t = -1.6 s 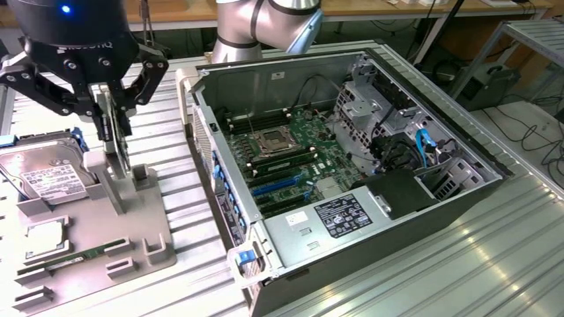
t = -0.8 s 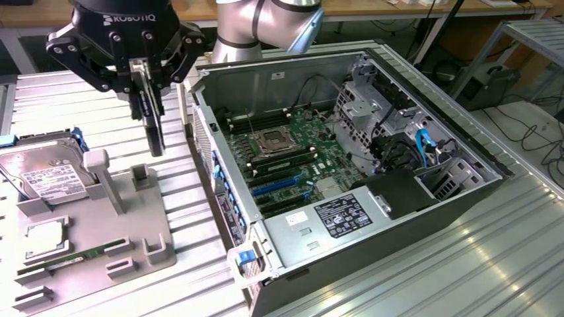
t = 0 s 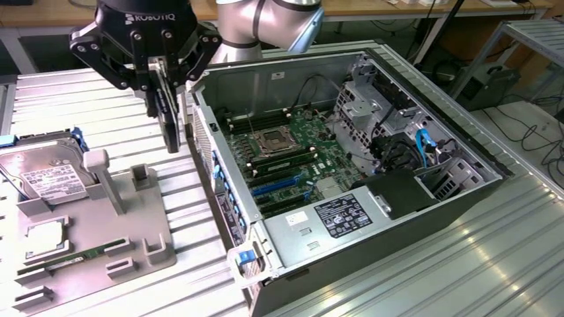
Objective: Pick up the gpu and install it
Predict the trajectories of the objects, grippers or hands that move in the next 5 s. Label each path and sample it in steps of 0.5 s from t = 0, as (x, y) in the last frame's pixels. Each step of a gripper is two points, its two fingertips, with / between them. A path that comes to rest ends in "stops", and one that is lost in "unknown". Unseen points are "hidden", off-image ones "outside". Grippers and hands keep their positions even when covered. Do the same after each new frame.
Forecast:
graphics card with black fan: (165, 105) (174, 103) (183, 102) (192, 101) (198, 100) (203, 98) (209, 98) (215, 97) (222, 96) (229, 94) (235, 93)
gripper: (173, 110)/(156, 112) (178, 108)/(163, 111) (185, 107)/(169, 110) (195, 106)/(180, 108) (200, 105)/(185, 107) (205, 104)/(190, 106) (210, 103)/(196, 106) (216, 102)/(201, 105) (223, 101)/(209, 103) (230, 100)/(216, 102) (236, 99)/(223, 101)

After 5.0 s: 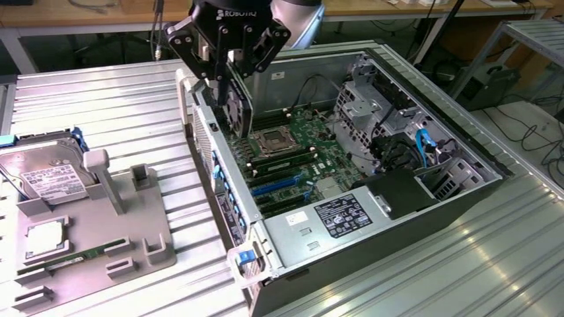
graphics card with black fan: (235, 93) (242, 92) (248, 91) (254, 90) (261, 89) (267, 88) (274, 87) (280, 85) (287, 84) (293, 83) (300, 82)
gripper: (236, 99)/(223, 101) (242, 98)/(229, 100) (248, 97)/(235, 99) (254, 96)/(241, 98) (260, 95)/(247, 97) (265, 94)/(253, 96) (273, 92)/(261, 94) (280, 91)/(268, 93) (287, 90)/(275, 92) (293, 89)/(282, 91) (299, 88)/(288, 90)

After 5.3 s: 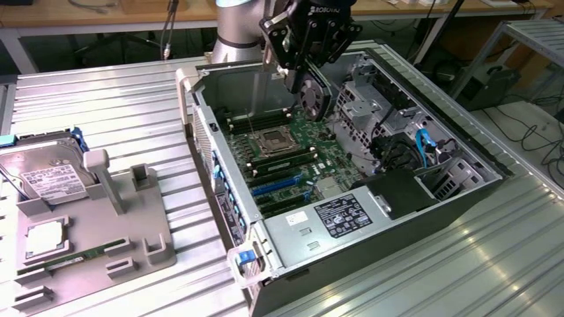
graphics card with black fan: (304, 81) (309, 80) (314, 79) (319, 78) (323, 77) (327, 77) (330, 76) (335, 76) stops
gripper: (304, 87)/(293, 89) (310, 86)/(299, 88) (315, 85)/(304, 87) (320, 85)/(309, 87) (323, 84)/(313, 86) (327, 84)/(317, 86) (332, 83)/(322, 85) (336, 83)/(327, 85) stops

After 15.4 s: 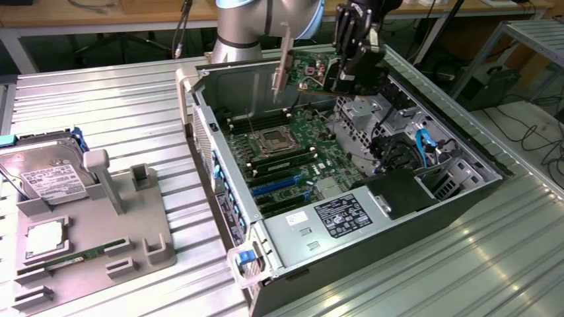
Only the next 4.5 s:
graphics card with black fan: (332, 73) (332, 74) (332, 74) (331, 75) (331, 75) (331, 75) (331, 76) (329, 79) (328, 82) (326, 84)

